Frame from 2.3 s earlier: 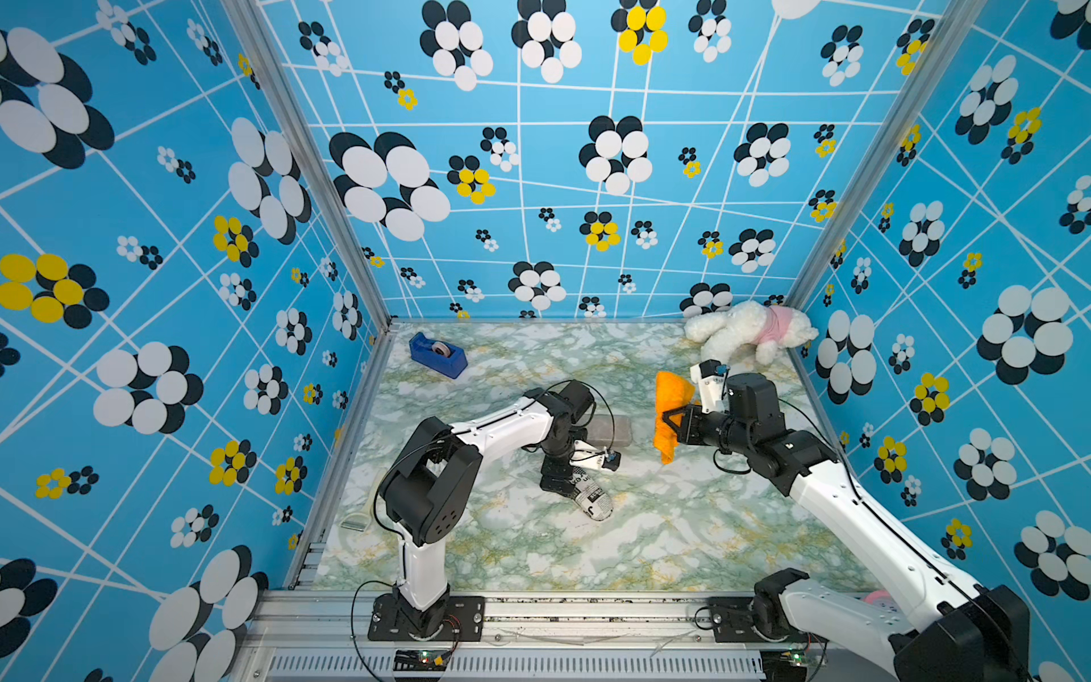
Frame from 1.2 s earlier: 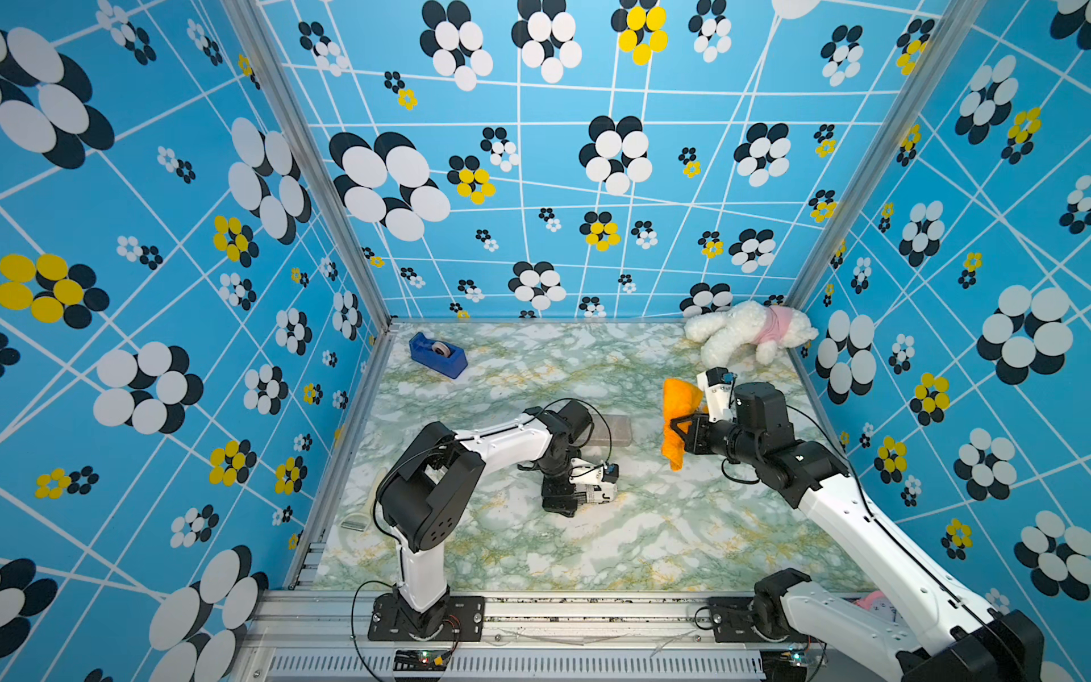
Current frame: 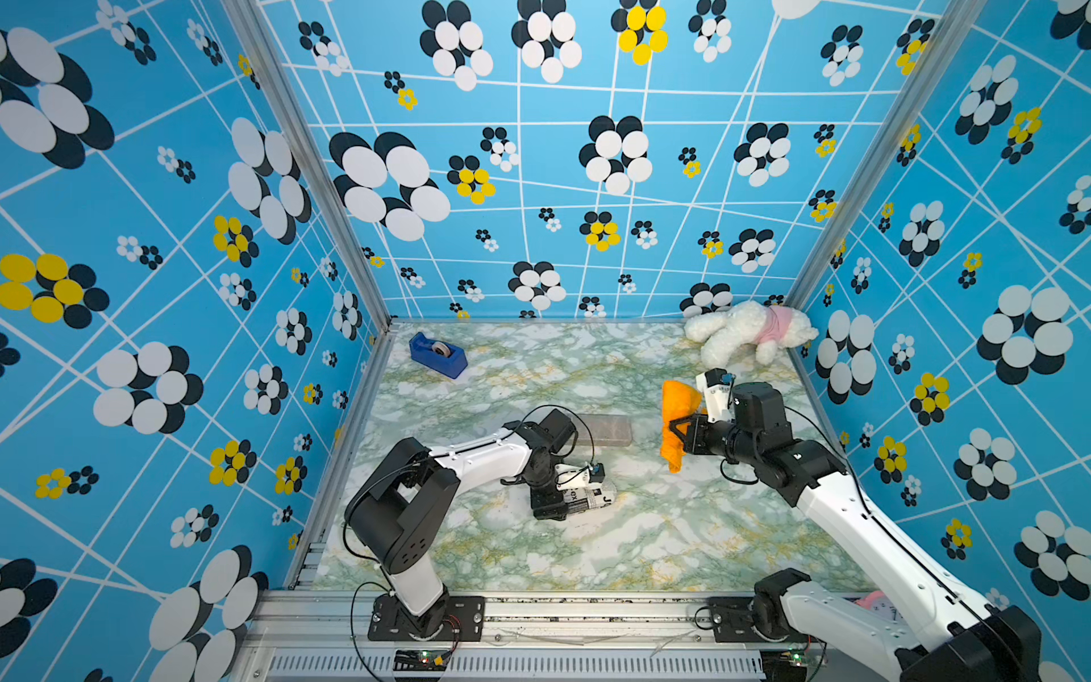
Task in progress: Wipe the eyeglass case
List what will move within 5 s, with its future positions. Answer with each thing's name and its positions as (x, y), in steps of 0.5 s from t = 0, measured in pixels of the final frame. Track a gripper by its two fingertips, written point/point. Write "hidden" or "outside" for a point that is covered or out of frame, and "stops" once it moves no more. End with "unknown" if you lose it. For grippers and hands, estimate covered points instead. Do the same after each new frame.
newspaper-print eyeglass case: (578, 500) (578, 500) (592, 493) (605, 494) (605, 494) (609, 494) (610, 494) stops
orange cloth: (678, 418) (668, 426) (636, 467) (634, 482) (634, 479) (641, 479) (646, 479) (650, 484) (639, 488) (648, 475) (642, 476)
robot's left gripper: (560, 489)/(562, 520) (559, 490)/(562, 516) (575, 481)/(578, 509) (591, 487)/(595, 513) (590, 486)/(595, 512) (598, 486)/(605, 513) (596, 484)/(603, 510) (599, 479)/(607, 505) stops
robot's right gripper: (672, 425)/(674, 425) (663, 431)/(665, 431) (630, 468)/(632, 469) (624, 483)/(626, 484) (622, 479)/(624, 480) (635, 486)/(636, 487) (616, 487)/(617, 487) (641, 488)/(643, 489) (627, 487)/(629, 488) (633, 475)/(635, 476) (648, 467)/(650, 468)

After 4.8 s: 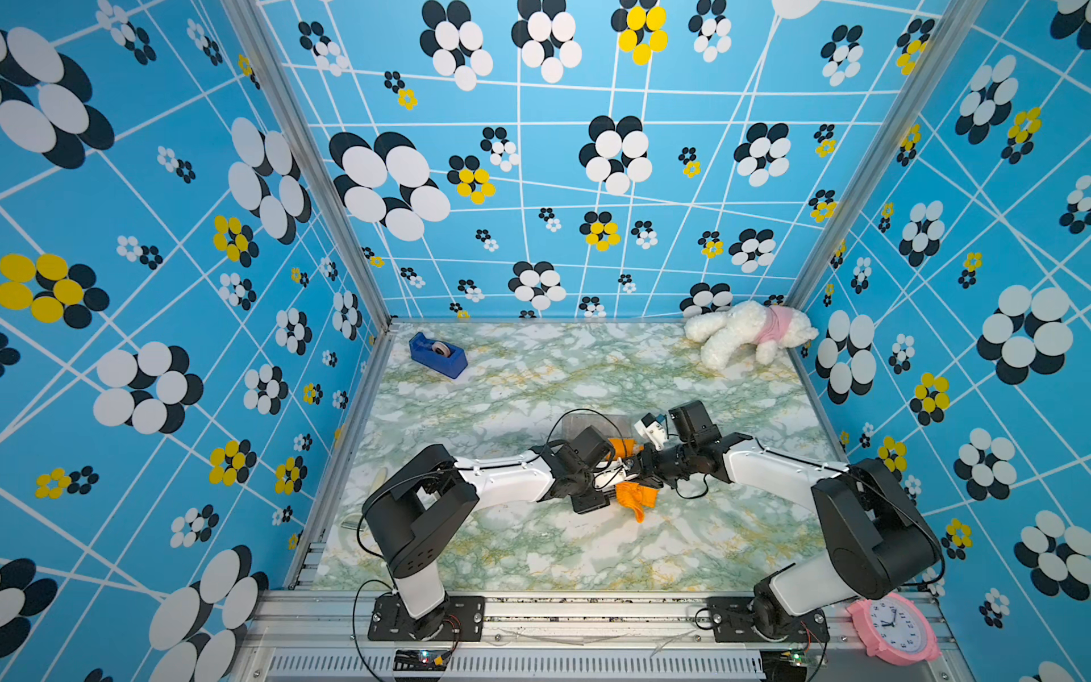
newspaper-print eyeglass case: (609, 489) (616, 479) (620, 469) (618, 462) (617, 458) (609, 458) (607, 459) (632, 464) (628, 442) (622, 434) (620, 432)
orange cloth: (632, 481) (656, 469) (659, 458) (645, 451) (646, 444) (649, 435) (636, 448) (680, 380) (633, 409) (653, 420) (650, 418)
robot's left gripper: (598, 475)/(605, 502) (600, 466)/(611, 492) (612, 471)/(626, 489) (607, 466)/(623, 478) (607, 465)/(622, 476) (599, 465)/(614, 475) (600, 465)/(614, 475) (603, 456)/(613, 486) (607, 425)/(606, 450) (612, 421)/(605, 439) (610, 414)/(603, 432)
robot's right gripper: (620, 477)/(621, 478) (683, 452)/(685, 452) (648, 475)/(650, 474) (653, 453)/(655, 452) (636, 463)/(638, 462) (649, 434)/(651, 434) (629, 461)/(630, 460) (675, 381)/(677, 382) (627, 402)/(628, 403) (654, 416)/(656, 417) (659, 414)/(661, 415)

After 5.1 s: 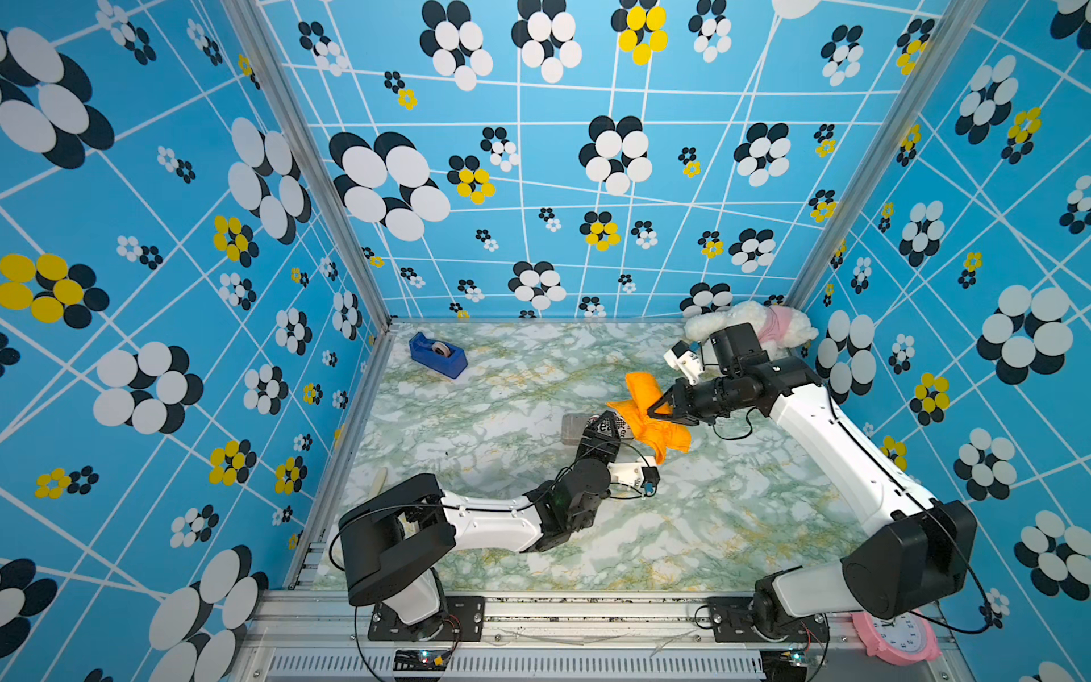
newspaper-print eyeglass case: (620, 431) (621, 432) (614, 407) (607, 419) (602, 416) (614, 436) (602, 430) (589, 408) (589, 411) (576, 424) (584, 463)
orange cloth: (648, 418) (645, 422) (680, 416) (646, 423) (644, 402) (634, 392) (634, 414) (630, 427) (620, 392) (632, 365) (661, 379)
robot's left gripper: (611, 413)/(605, 431) (613, 417)/(606, 435) (584, 400)/(592, 424) (578, 415)/(589, 441) (575, 416)/(590, 441) (583, 431)/(596, 458) (574, 427)/(584, 455) (555, 407)/(574, 432) (578, 421)/(595, 446) (546, 434)/(565, 453) (562, 459)/(572, 486)
robot's right gripper: (649, 414)/(651, 415) (649, 425)/(651, 426) (677, 415)/(679, 416) (647, 420)/(647, 420) (644, 400)/(644, 401) (640, 394)/(641, 394) (643, 412)/(643, 413) (641, 427)/(641, 428) (615, 388)/(614, 389) (646, 359)/(645, 360) (669, 384)/(671, 385)

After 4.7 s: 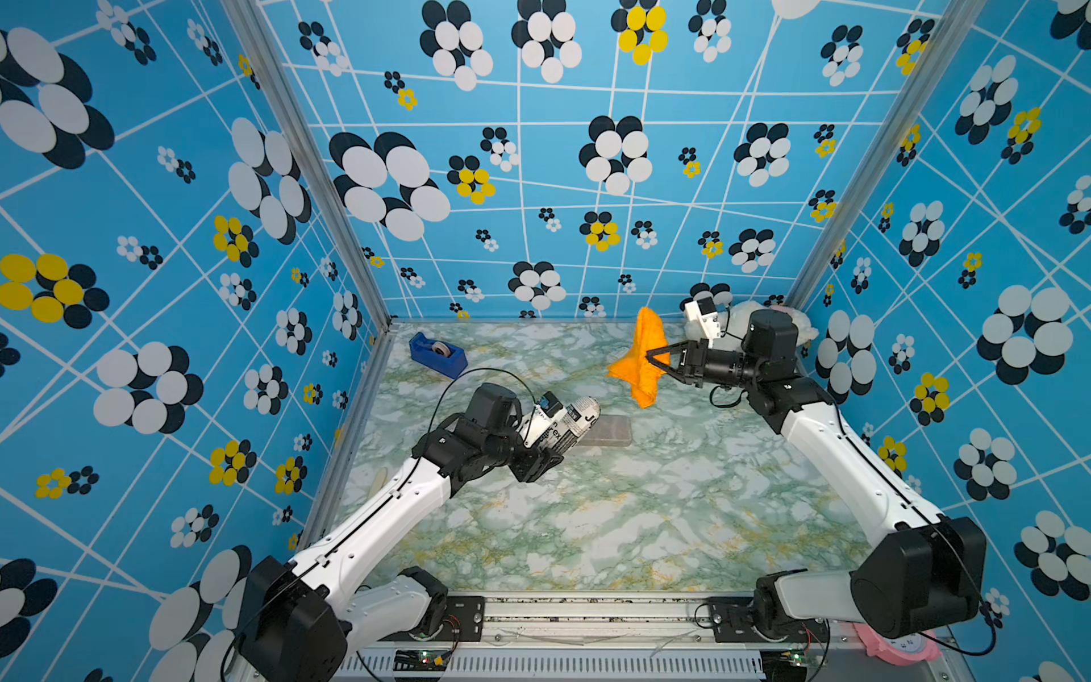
newspaper-print eyeglass case: (566, 430) (596, 485) (602, 500) stops
orange cloth: (643, 360) (674, 391) (679, 405) (678, 409) (677, 412) (677, 414) (678, 402) (675, 404) stops
robot's left gripper: (544, 437)/(561, 459) (582, 479)/(586, 507) (583, 484)/(583, 512) (583, 488)/(583, 516) (581, 489)/(580, 518) (579, 470)/(580, 514) (562, 418)/(571, 460) (582, 404)/(585, 439) (578, 413)/(580, 445) (576, 421)/(578, 449) (576, 424)/(578, 448)
robot's right gripper: (646, 356)/(646, 357) (679, 387)/(681, 387) (677, 408)/(679, 409) (674, 411)/(677, 411) (674, 413)/(676, 413) (676, 415)/(678, 416) (678, 403)/(681, 404) (675, 403)/(678, 404) stops

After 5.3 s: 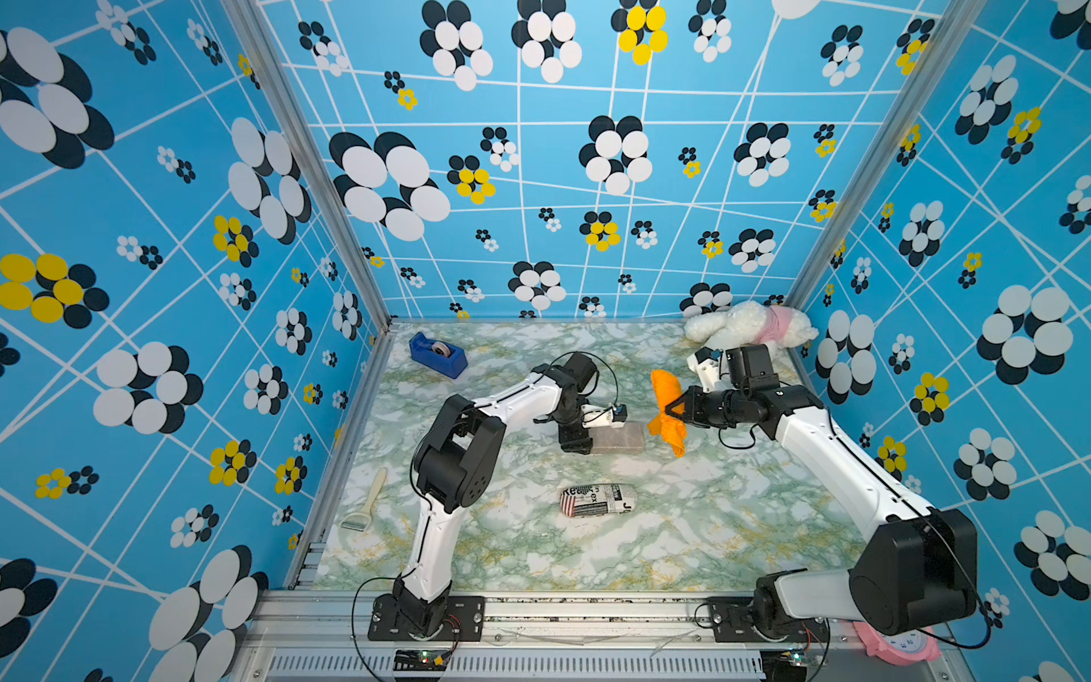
grey rectangular eyeglass case: (612, 436) (630, 443) (634, 448) (637, 444) (641, 442) (641, 440) (641, 435) (635, 419) stops
orange cloth: (668, 411) (659, 429) (648, 440) (658, 433) (672, 427) (678, 425) (688, 420) (689, 413) (654, 419) (668, 416) (666, 412)
robot's left gripper: (586, 427)/(588, 453) (612, 428)/(615, 456) (611, 433)/(617, 461) (620, 427)/(627, 456) (623, 425)/(631, 454) (623, 425)/(630, 454) (620, 421)/(629, 449) (608, 415)/(624, 438) (611, 418)/(628, 433) stops
robot's right gripper: (667, 410)/(669, 411) (656, 426)/(658, 427) (633, 432)/(635, 433) (658, 427)/(659, 428) (653, 424)/(654, 425) (644, 428)/(646, 429) (688, 420)/(690, 421) (686, 422)/(688, 422) (648, 427)/(650, 426) (656, 428)/(658, 428) (666, 421)/(668, 420)

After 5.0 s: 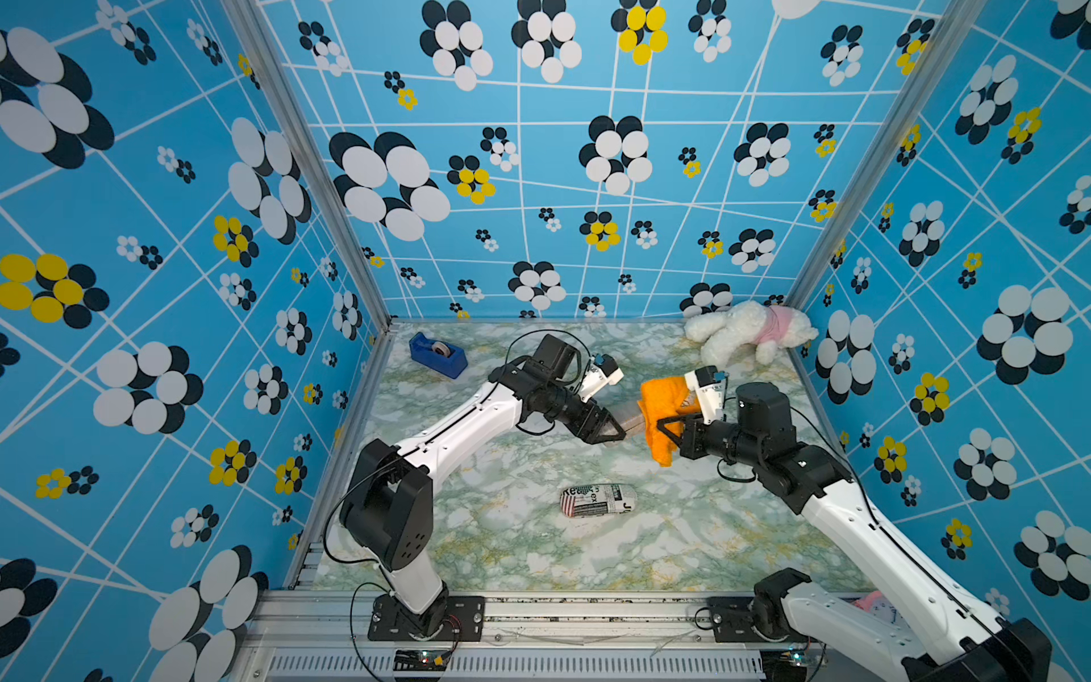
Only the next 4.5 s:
grey rectangular eyeglass case: (631, 419) (630, 423) (640, 415) (643, 406) (642, 407) (641, 408) (623, 395) (613, 404) (615, 412) (609, 422)
orange cloth: (665, 414) (688, 385) (667, 374) (640, 384) (644, 388) (655, 393) (692, 392) (667, 402) (655, 384) (648, 391)
robot's left gripper: (608, 423)/(624, 437) (603, 427)/(617, 454) (613, 409)/(612, 438) (624, 389)/(619, 411) (622, 394)/(614, 415) (622, 395)/(614, 416) (594, 377)/(601, 405) (581, 401)/(594, 433) (575, 406)/(590, 438) (575, 414)/(588, 447)
robot's right gripper: (658, 423)/(661, 423) (696, 392)/(699, 392) (673, 369)/(675, 370) (635, 384)/(636, 384) (660, 388)/(662, 389) (654, 391)/(656, 392) (699, 396)/(701, 397) (663, 401)/(665, 402) (654, 388)/(655, 389) (647, 391)/(647, 392)

